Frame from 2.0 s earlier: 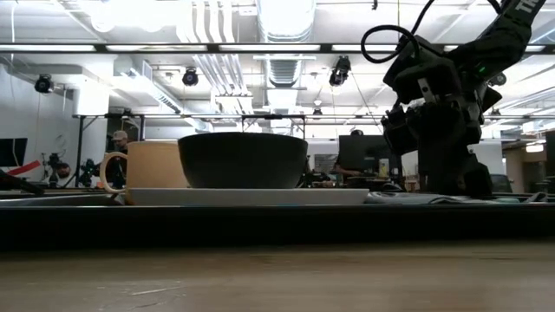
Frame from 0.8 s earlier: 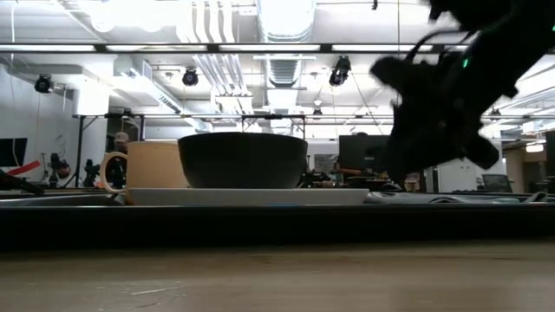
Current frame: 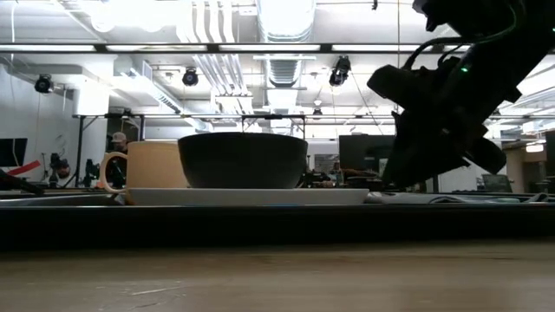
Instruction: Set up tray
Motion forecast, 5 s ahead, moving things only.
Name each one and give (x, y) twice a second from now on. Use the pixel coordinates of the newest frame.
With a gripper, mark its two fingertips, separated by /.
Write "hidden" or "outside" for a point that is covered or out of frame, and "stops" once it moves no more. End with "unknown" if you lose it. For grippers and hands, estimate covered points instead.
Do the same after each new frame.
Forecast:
robot's left gripper: outside outside outside outside outside outside outside (88, 41)/(85, 27) outside outside outside
robot's right gripper: (383, 183)/(392, 188) (405, 209)/(414, 212) (407, 210)/(409, 210) (404, 197)/(406, 198) (409, 197)/(411, 197) (421, 208)/(422, 208) (417, 204)/(427, 206) (388, 150)/(397, 152) (381, 100)/(387, 102) (402, 113)/(404, 111) (406, 112)/(407, 110)

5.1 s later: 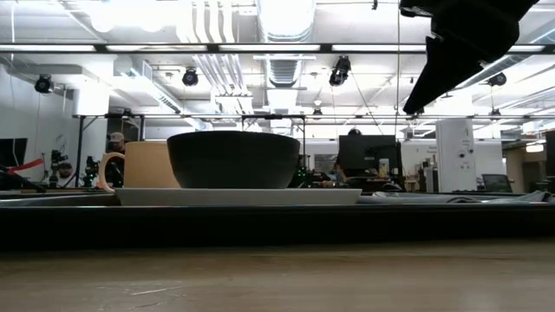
robot's right gripper: (406, 113)/(408, 111) (409, 114)/(411, 113) (408, 114)/(409, 112) (406, 116)/(407, 114) (406, 117)/(406, 116) (397, 111)/(399, 112) (395, 110)/(398, 112) (394, 110)/(398, 112) (394, 110)/(398, 112) (395, 110)/(398, 112) (338, 39)/(345, 56)

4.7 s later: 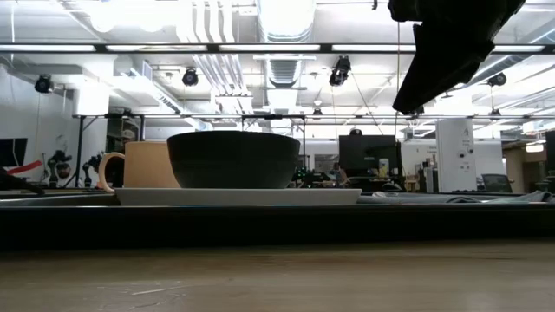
pale-handled fork: hidden hidden hidden (265, 5) (290, 2) hidden hidden hidden (295, 45) (332, 91) (379, 149)
robot's left gripper: outside outside outside (254, 0)/(252, 5) outside outside outside outside outside/(215, 2) outside/(163, 19) (138, 4)/(119, 13)
robot's right gripper: (397, 110)/(400, 114) outside outside outside outside outside outside outside (248, 3)/(248, 4) (335, 107)/(335, 107) (363, 156)/(364, 157)

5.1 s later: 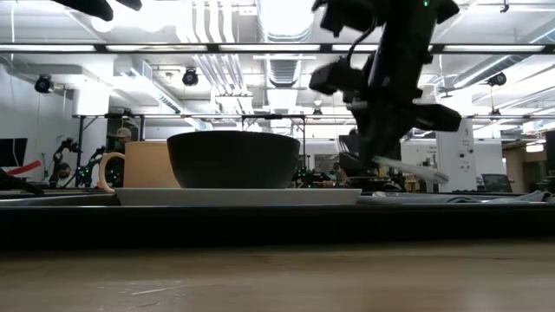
peach mug: (150, 172) (150, 172) (150, 172) (150, 172) (150, 172) (150, 172) (150, 172) (150, 172) (163, 172) (169, 173) (173, 173)
pale-handled fork: (392, 165) (391, 195) (402, 201) (405, 202) (408, 202) (408, 202) (408, 202) (408, 202) (406, 200) stops
robot's left gripper: (136, 6)/(117, 14) (132, 21)/(112, 30) (123, 23)/(101, 30) (120, 25)/(96, 32) (115, 34)/(95, 38) (19, 29)/outside outside outside (11, 223)/outside (43, 197)/outside (112, 22)/outside
robot's right gripper: (365, 166)/(366, 166) (374, 209)/(374, 209) (370, 210)/(378, 212) (367, 172)/(379, 175) outside (210, 131)/(222, 150) (258, 100)/(260, 119) (305, 57)/(297, 85) outside/(298, 27) outside/(299, 6) outside

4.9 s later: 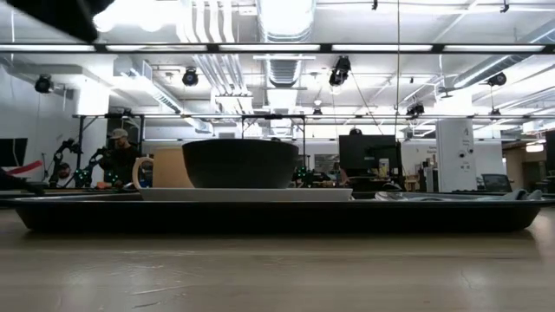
robot's left gripper: (90, 42)/(49, 19) (149, 24)/(134, 9) (127, 23)/(113, 6) (114, 34)/(99, 20) (104, 19)/(88, 3) outside (110, 3)/outside (112, 10)/outside (112, 12)/outside (122, 68)/(112, 58) (128, 84)/(126, 78)
robot's right gripper: outside outside outside outside outside outside outside outside outside outside (451, 62)/(446, 66)

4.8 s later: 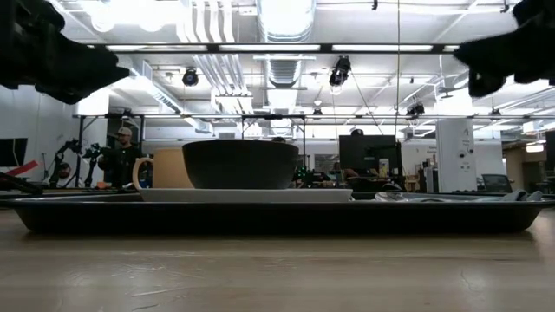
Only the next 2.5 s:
robot's left gripper: (125, 73)/(117, 64) (126, 90)/(128, 85) (127, 97)/(129, 93) stops
robot's right gripper: (463, 44)/(457, 48) (434, 92)/(434, 95) (434, 128)/(436, 129) stops

